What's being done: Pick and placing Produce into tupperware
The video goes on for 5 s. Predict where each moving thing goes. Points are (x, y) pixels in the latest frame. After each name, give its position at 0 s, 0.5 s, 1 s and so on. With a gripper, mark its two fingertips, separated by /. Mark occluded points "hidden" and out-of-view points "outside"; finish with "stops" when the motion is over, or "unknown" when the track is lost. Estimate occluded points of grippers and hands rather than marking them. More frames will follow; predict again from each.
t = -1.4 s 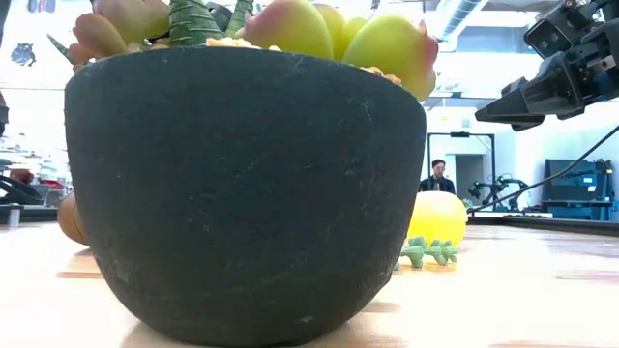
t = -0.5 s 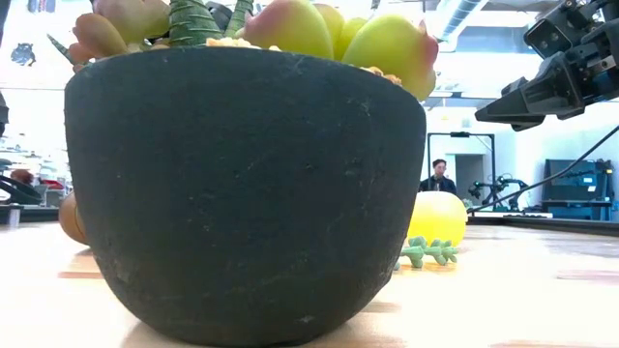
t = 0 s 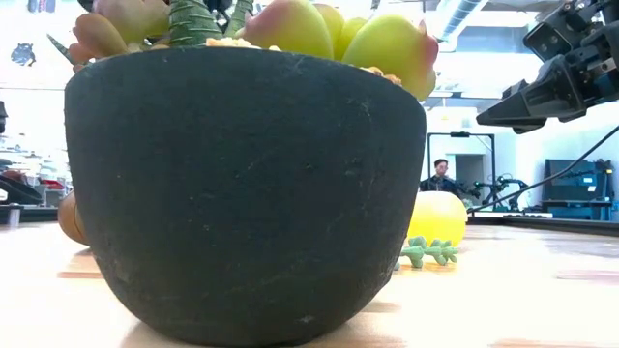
robot's left gripper: (284, 126)/(280, 126) (231, 96)/(221, 92) (210, 99)/(198, 94) (192, 96)/(182, 94) (186, 91)/(177, 90) (182, 95)/(173, 95) stops
robot's right gripper: (487, 114)/(478, 119) (491, 110)/(478, 124) (480, 137)/(453, 165) (463, 167)/(431, 191) (439, 199)/(411, 215) (418, 230)/(399, 239) (416, 235)/(400, 241) (420, 230)/(402, 236) (428, 222)/(411, 230) stops

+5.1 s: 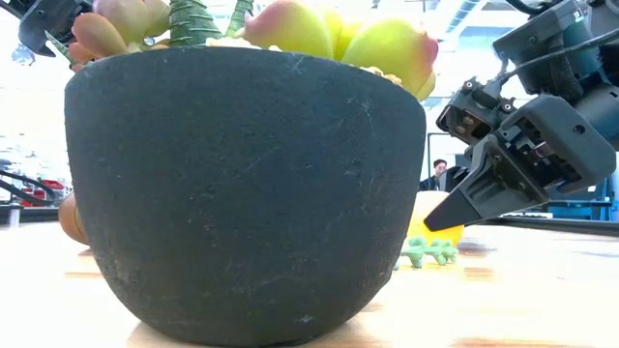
orange fruit: (433, 220) (424, 184) (415, 147) hidden hidden hidden hidden hidden hidden hidden hidden
robot's left gripper: (181, 97)/(173, 98) (181, 97)/(173, 98) (181, 97)/(173, 98) (181, 97)/(173, 98) (182, 95)/(175, 97) (184, 94)/(177, 96) (184, 94)/(177, 96) (184, 93)/(178, 96) (184, 93)/(178, 96) (179, 99)/(173, 102) (172, 110)/(165, 111)
robot's right gripper: (427, 224)/(413, 231) (425, 222)/(410, 229) (415, 199)/(401, 208) (384, 106)/(377, 119) (369, 119)/(371, 126) (354, 135)/(357, 140) (330, 163)/(336, 163) (336, 176)/(342, 176) (337, 181)/(345, 180) (340, 149)/(347, 153) (345, 151)/(352, 153)

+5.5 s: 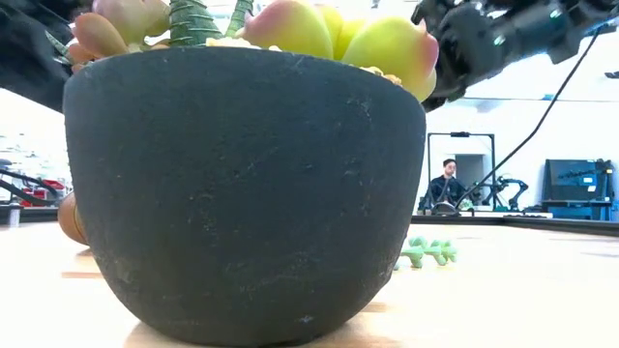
robot's left gripper: (128, 125)/(104, 119) (8, 101)/outside outside outside outside outside outside outside outside (48, 91)/(47, 91) outside
robot's right gripper: (376, 101)/(371, 110) (399, 50)/(384, 73) (404, 36)/(387, 65) (405, 32)/(387, 62) (405, 33)/(387, 62) (404, 47)/(386, 72) (404, 47)/(385, 72) (405, 48)/(386, 72) (406, 50)/(387, 74) (409, 59)/(389, 81) (409, 60)/(389, 81)

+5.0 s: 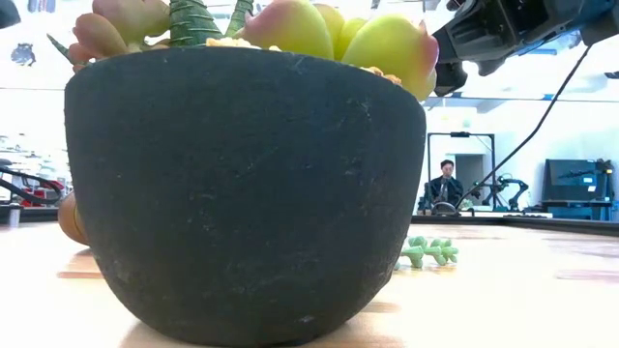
robot's left gripper: outside outside outside outside outside outside outside outside outside outside (83, 103)/(62, 114)

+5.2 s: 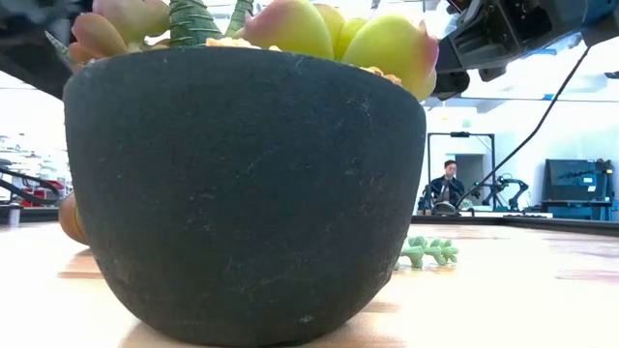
robot's left gripper: (118, 98)/(104, 114) (182, 96)/(177, 117) (235, 113)/(232, 133) (285, 134)/(284, 147) (306, 148)/(305, 151) (309, 158)/(306, 156) (315, 161)/(311, 159) (312, 181)/(309, 181) (306, 184)/(303, 185) (303, 185)/(301, 187) (293, 175)/(291, 177)
robot's right gripper: (413, 70)/(392, 89) (415, 76)/(394, 93) (419, 83)/(397, 100) (424, 94)/(401, 108) stops

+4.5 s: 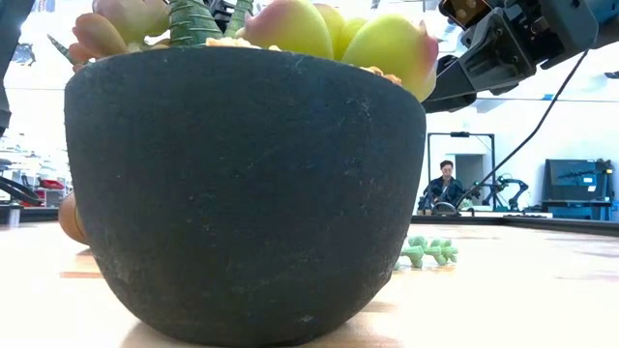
robot's left gripper: (303, 185)/(301, 187) (293, 175)/(291, 177) (276, 162)/(271, 166) (256, 83)/(247, 72) (163, 69)/(134, 49) (143, 125)/(105, 108) (152, 127)/(105, 111) (163, 188)/(114, 183) (168, 213)/(117, 214) (161, 218)/(127, 220) (186, 207)/(155, 212)
robot's right gripper: (425, 96)/(403, 111) (425, 96)/(403, 111) (426, 99)/(404, 113) (428, 103)/(406, 116) (421, 88)/(400, 106) (407, 65)/(390, 88) (403, 74)/(388, 94) (403, 73)/(388, 94) (404, 74)/(389, 95) (405, 76)/(389, 96) (407, 80)/(391, 99)

